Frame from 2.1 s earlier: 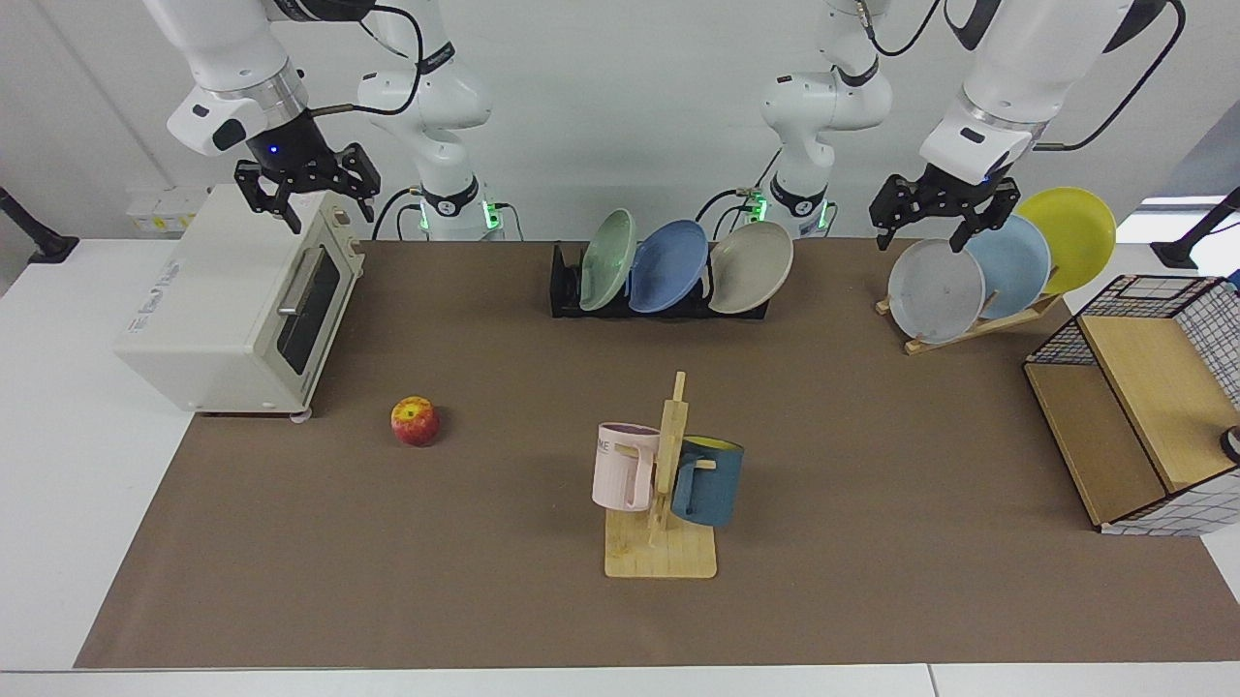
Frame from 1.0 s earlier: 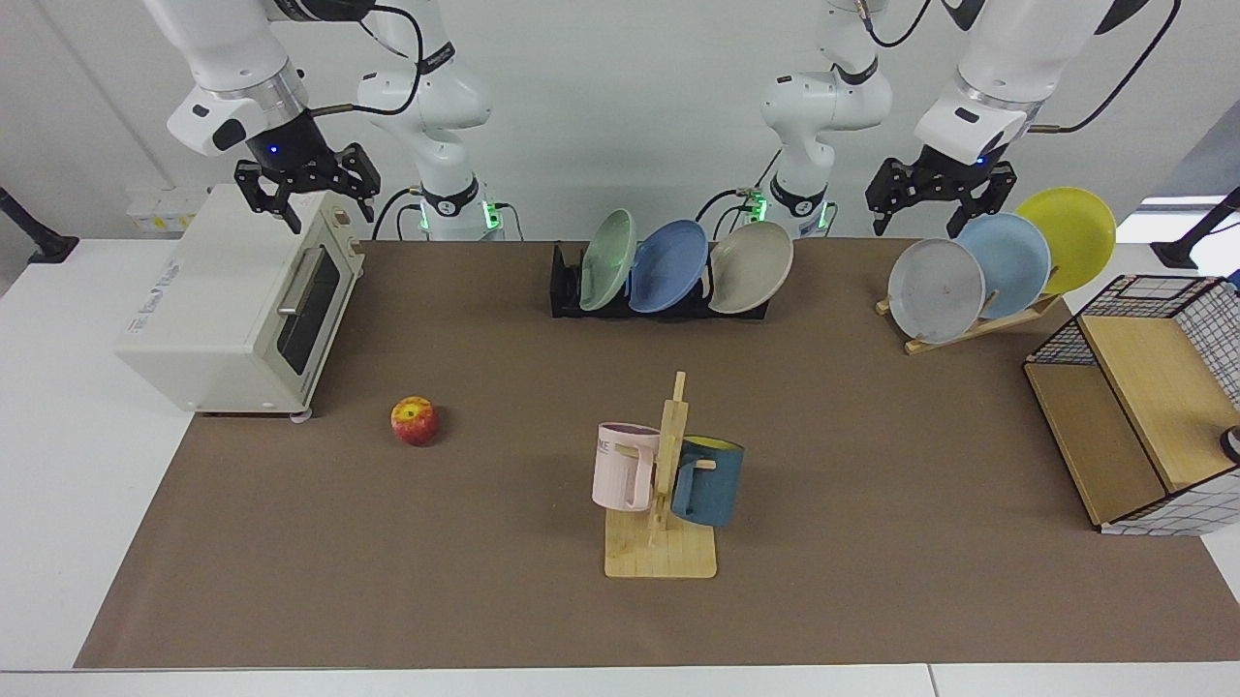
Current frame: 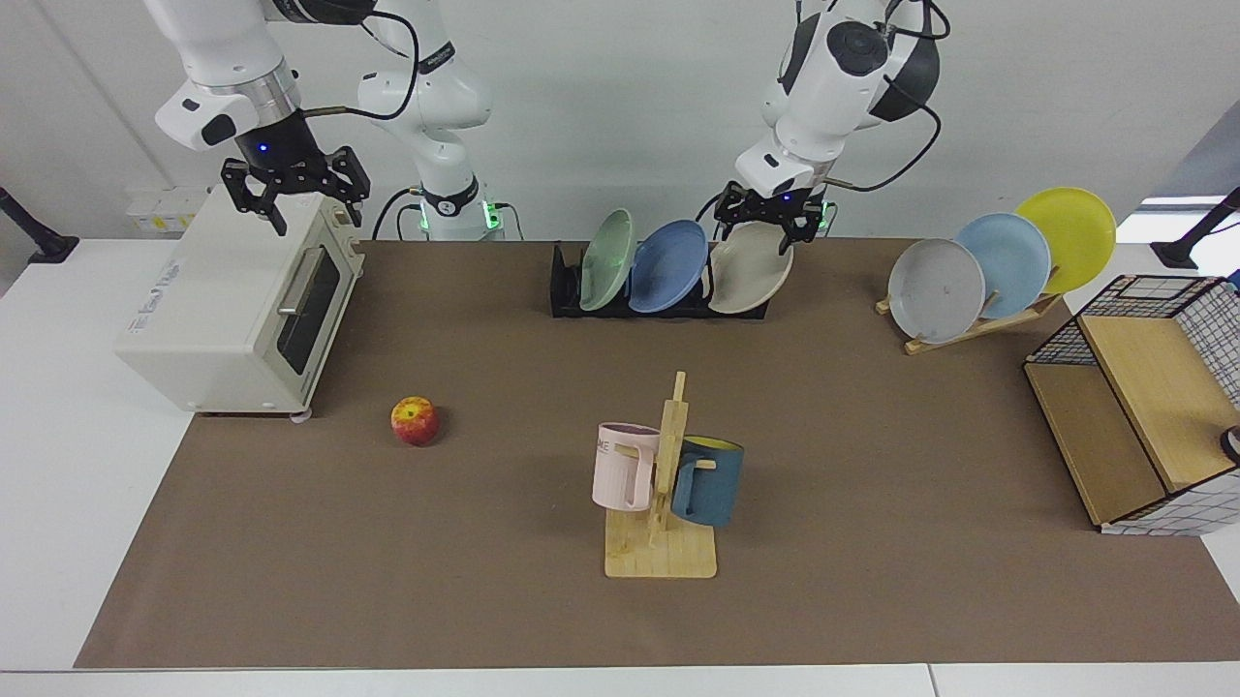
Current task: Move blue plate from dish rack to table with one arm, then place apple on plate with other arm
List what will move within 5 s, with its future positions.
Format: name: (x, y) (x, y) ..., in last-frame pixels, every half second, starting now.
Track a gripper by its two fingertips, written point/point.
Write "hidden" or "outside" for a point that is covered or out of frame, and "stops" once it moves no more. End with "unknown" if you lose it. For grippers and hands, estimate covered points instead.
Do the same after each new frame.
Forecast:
blue plate: (666, 265) (666, 265) (666, 265) (666, 265) (677, 251) (718, 290) (716, 360) (705, 370) (673, 369) stops
red apple: (413, 420) (413, 420) (413, 420) (413, 420) (413, 420) (413, 420) (413, 420) (413, 420) (414, 418) (478, 399) (586, 365)
robot's left gripper: (727, 238)/(779, 250) (688, 251)/(736, 264) (670, 263)/(714, 272) (690, 270)/(700, 272) (708, 256)/(714, 257) (758, 292)/(764, 293) (758, 363)/(763, 364) (744, 378)/(749, 380) (705, 371)/(720, 377) (705, 368)/(745, 381) (786, 316)/(846, 326)
robot's right gripper: (287, 232)/(356, 224) (313, 302)/(381, 296) (348, 397)/(411, 389) (380, 434)/(438, 426) (388, 435)/(443, 427) (389, 433)/(444, 425) (390, 432)/(442, 425) (397, 432)/(437, 427) (390, 436)/(433, 430) (450, 413)/(495, 407) (574, 373)/(615, 363)

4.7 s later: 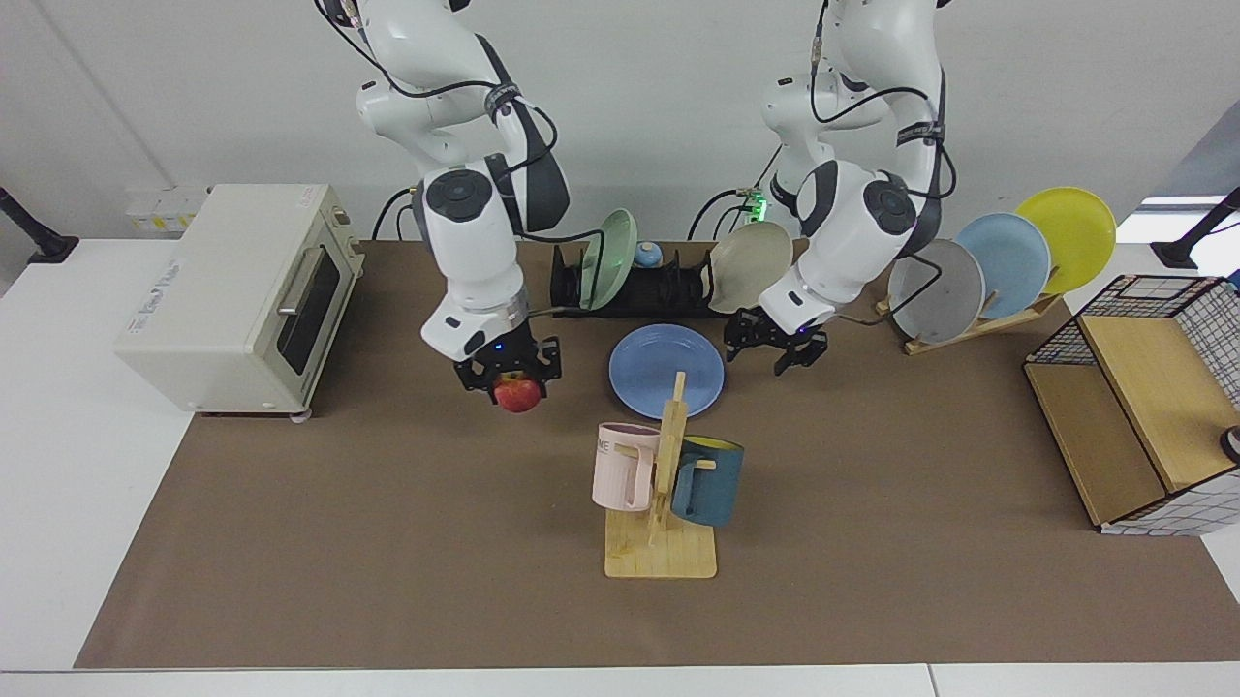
red apple: (515, 389) (624, 352) (664, 360) stops
robot's left gripper: (729, 357)/(773, 370) (806, 292)/(869, 301) (861, 254)/(930, 257) (872, 244)/(940, 247) (877, 235)/(946, 238) stops
robot's right gripper: (496, 400)/(539, 395) (603, 365)/(644, 355) (648, 375)/(684, 364) (647, 377)/(683, 366) (637, 377)/(685, 363) (543, 381)/(600, 371) (411, 373)/(474, 362) (348, 305)/(414, 297) (331, 276)/(397, 270) stops

